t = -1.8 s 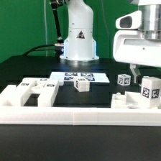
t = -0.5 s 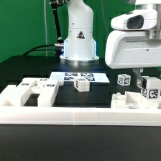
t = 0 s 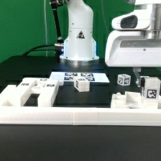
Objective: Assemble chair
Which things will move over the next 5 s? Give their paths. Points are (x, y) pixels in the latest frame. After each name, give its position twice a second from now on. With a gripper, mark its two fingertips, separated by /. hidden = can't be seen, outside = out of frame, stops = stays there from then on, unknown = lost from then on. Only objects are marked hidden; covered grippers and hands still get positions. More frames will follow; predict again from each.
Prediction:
white chair leg: (151, 93) (151, 93) (152, 93) (152, 94) (153, 94) (153, 94) (153, 94) (152, 94) (150, 94) (145, 94) (142, 93)
white chair seat: (136, 103) (136, 103) (137, 103) (137, 103) (137, 103) (137, 103) (137, 103) (137, 103) (135, 103) (129, 103) (127, 103)
gripper: (144, 86)/(158, 86) (146, 85)/(160, 87) (148, 85)/(159, 88) (149, 85)/(159, 88) (142, 84)/outside (142, 85)/outside (139, 87)/outside (144, 87)/(160, 86) (145, 87)/(159, 87) (138, 86)/(151, 87) (132, 85)/(146, 88)

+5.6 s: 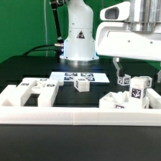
gripper: (124, 77)/(154, 81) (122, 75)/(151, 79) (114, 70)/(142, 71) (100, 68)/(127, 69) (95, 68)/(122, 68) (91, 68)/(116, 67) (71, 73)/(95, 73) (70, 74)/(93, 74) (70, 80)/(92, 80) (72, 79)/(94, 79) (72, 80)/(94, 79)

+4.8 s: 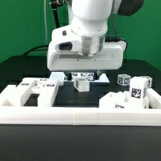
white chair leg: (81, 84) (81, 84) (81, 84) (82, 81) (83, 78) (84, 75) (85, 71) (87, 66) (87, 68) (90, 72) (95, 72)
gripper: (71, 80)/(93, 79) (70, 81)/(92, 80) (70, 86)/(91, 85) (72, 86)/(89, 85) (76, 86)/(86, 85) (79, 74)/(89, 74) (80, 71)/(90, 70) (81, 63)/(93, 63) (79, 64)/(92, 64) (86, 60)/(99, 61) (86, 62)/(99, 63)

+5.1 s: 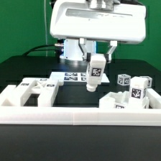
white chair leg: (96, 72) (103, 72) (108, 73) (108, 73) (110, 76) (112, 80) (111, 85) (111, 87) stops
gripper: (90, 61)/(103, 62) (98, 61)/(112, 61) (102, 62)/(115, 62) (102, 62)/(115, 62) (103, 63)/(116, 63) (107, 68)/(120, 69) (106, 74)/(119, 74) (106, 75)/(118, 76) (106, 75)/(119, 76) (96, 71)/(123, 73) (93, 62)/(122, 64)

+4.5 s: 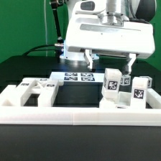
white chair leg: (139, 93) (139, 93) (139, 93) (139, 93) (139, 93) (139, 93) (140, 93) (143, 93) (149, 94) (152, 94) (153, 93)
white chair leg: (111, 87) (111, 87) (111, 87) (111, 87) (110, 87) (110, 88) (110, 88) (112, 89) (117, 90) (121, 90) (124, 90)
white chair seat: (123, 103) (123, 103) (123, 103) (123, 103) (123, 103) (123, 103) (123, 103) (126, 103) (132, 103) (135, 103) (137, 103)
gripper: (96, 71)/(123, 73) (93, 62)/(122, 64) (97, 66)/(126, 67) (99, 71)/(127, 69) (96, 78)/(125, 76) (104, 77)/(117, 77) (104, 77)/(117, 77) (105, 77)/(117, 79) (110, 77)/(119, 80) (115, 77)/(121, 81) (113, 76)/(129, 82)

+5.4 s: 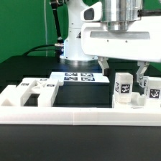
white chair leg: (124, 90) (124, 90) (124, 90) (121, 90) (120, 90) (123, 90) (126, 91) stops
gripper: (109, 76)/(135, 80) (109, 78)/(138, 80) (106, 80)/(136, 79) (114, 80)/(127, 79) (113, 80)/(127, 80) (117, 80)/(127, 82) (119, 80)/(126, 83) (117, 77)/(133, 83) (113, 77)/(140, 81) (112, 78)/(142, 80) (109, 80)/(139, 79)

